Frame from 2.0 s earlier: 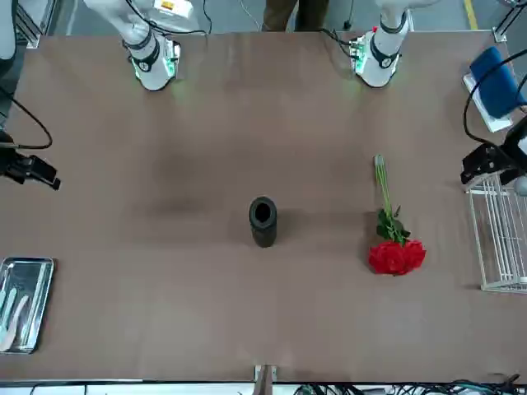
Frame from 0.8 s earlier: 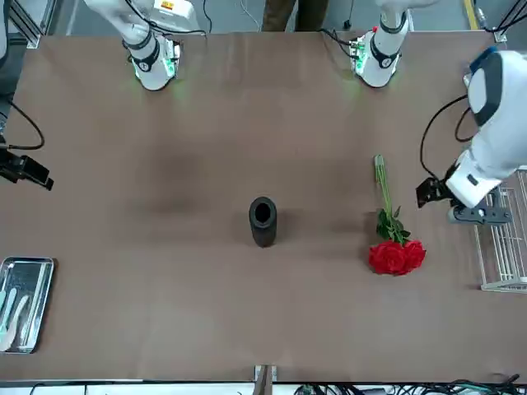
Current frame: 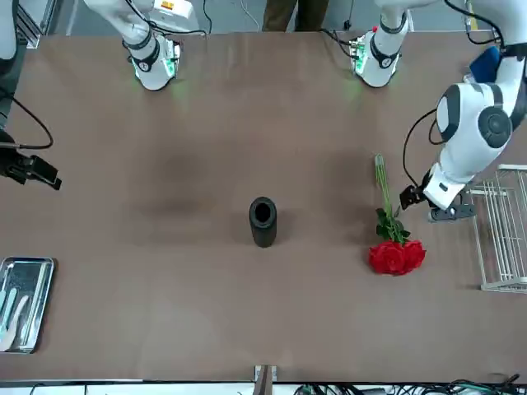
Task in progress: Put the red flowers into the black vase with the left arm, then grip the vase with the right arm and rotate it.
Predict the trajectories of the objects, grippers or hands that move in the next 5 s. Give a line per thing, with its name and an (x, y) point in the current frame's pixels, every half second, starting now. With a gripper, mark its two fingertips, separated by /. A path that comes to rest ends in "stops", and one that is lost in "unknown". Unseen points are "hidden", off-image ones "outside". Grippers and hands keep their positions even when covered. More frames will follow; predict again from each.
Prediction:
red rose bouquet: (393, 228) (393, 228) (393, 228) (393, 228) (394, 228) (395, 229) (408, 234) (427, 234) (444, 210) (417, 181) (372, 161)
left gripper: (59, 188)/(57, 173) (59, 188)/(56, 172) (54, 192)/(52, 175) (53, 191)/(51, 174) (62, 189)/(59, 174) (70, 188)/(68, 171) stops
right gripper: (403, 209)/(401, 194) (392, 212)/(391, 199) (384, 212)/(383, 201) (380, 215)/(379, 204) (383, 212)/(382, 203) (385, 209)/(385, 204) (392, 216)/(393, 210) (397, 216)/(399, 207) (402, 206)/(397, 194) (359, 179)/(363, 172) (326, 162)/(333, 157)

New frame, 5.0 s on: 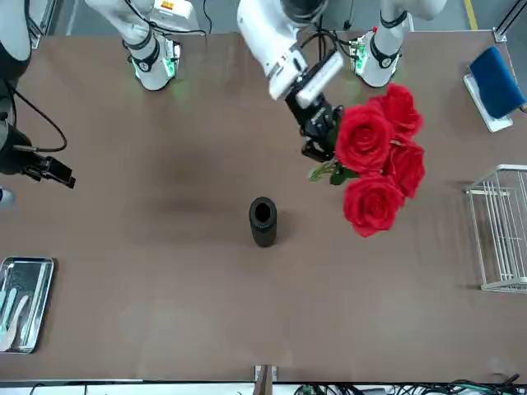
red rose bouquet: (372, 161) (338, 168) (283, 165) (281, 170) (277, 176) (276, 180) (276, 185) (275, 189) (274, 190) (272, 187) (271, 186)
right gripper: (326, 162)/(333, 157) (301, 174)/(309, 169) (263, 173)/(272, 170) (262, 179)/(270, 176) (260, 185)/(268, 182) (260, 189)/(268, 187) (260, 193)/(268, 191) stops

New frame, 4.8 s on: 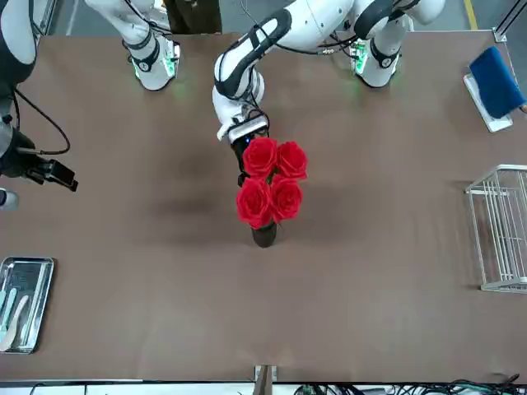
red rose bouquet: (271, 184) (272, 189) (272, 194) (272, 199) (271, 203) stops
left gripper: (76, 191)/(74, 174) (76, 191)/(74, 174) (76, 191)/(75, 174) (77, 191)/(75, 174) (77, 191)/(75, 174) (78, 191)/(76, 174) (79, 191)/(77, 174) (83, 190)/(82, 174) (105, 193)/(104, 175) (152, 203)/(152, 186) (196, 212)/(195, 195)
right gripper: (259, 194)/(268, 192) (259, 197)/(269, 194) (258, 201)/(270, 197) (256, 202)/(273, 197) (253, 202)/(277, 194) (249, 196)/(276, 185) (250, 168)/(273, 154) (261, 145)/(281, 125) (289, 157)/(312, 133) (349, 184)/(356, 162) (400, 198)/(391, 179)

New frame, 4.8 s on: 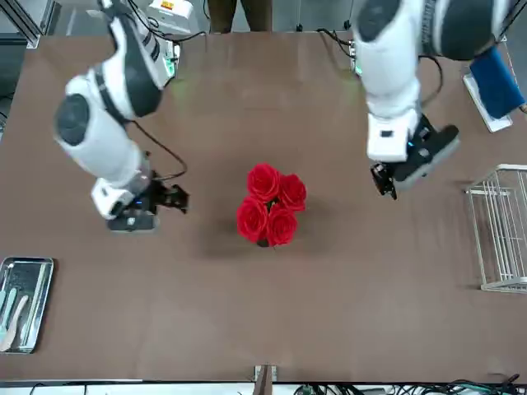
red rose bouquet: (271, 204) (272, 204) (272, 203) (273, 203) (274, 202) (274, 201) (272, 201) (267, 199) (265, 192) (256, 179) (249, 174)
black vase: (263, 221) (263, 221) (263, 221) (263, 221) (263, 221) (263, 221) (263, 220) (265, 220) (257, 220) (245, 222) (239, 225)
left gripper: (186, 212)/(186, 196) (210, 212)/(210, 194) (235, 211)/(233, 191) (252, 213)/(250, 192) (260, 219)/(257, 197) (262, 223)/(259, 200) (264, 224)/(260, 202) (263, 224)/(260, 202) (257, 223)/(254, 202) (242, 225)/(247, 205) (234, 230)/(245, 210)
right gripper: (394, 198)/(385, 179) (408, 196)/(402, 179) (422, 195)/(419, 179) (427, 190)/(425, 175) (416, 183)/(414, 166) (410, 174)/(408, 156) (408, 167)/(404, 149) (412, 168)/(409, 150) (415, 168)/(412, 150) (417, 168)/(414, 150) (421, 169)/(418, 151)

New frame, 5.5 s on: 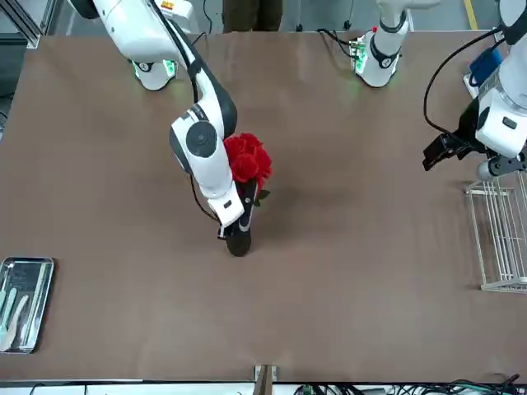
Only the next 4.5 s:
red rose bouquet: (247, 175) (248, 174) (246, 175) (245, 177) (241, 180) (237, 193) (236, 198) stops
left gripper: (231, 235)/(245, 214) (231, 235)/(245, 214) (227, 242)/(245, 209) (223, 245)/(240, 209) (214, 249)/(230, 211) (198, 260)/(212, 217) (163, 254)/(176, 207) (134, 199)/(124, 170) (75, 171)/(70, 151) (55, 165)/(51, 146)
right gripper: (426, 170)/(425, 152) (425, 170)/(424, 152) (426, 170)/(425, 152) (426, 171)/(426, 153) (427, 170)/(426, 153) (424, 170)/(423, 152) (425, 169)/(424, 151) (431, 168)/(431, 150) (432, 160)/(432, 140) (436, 157)/(436, 136)

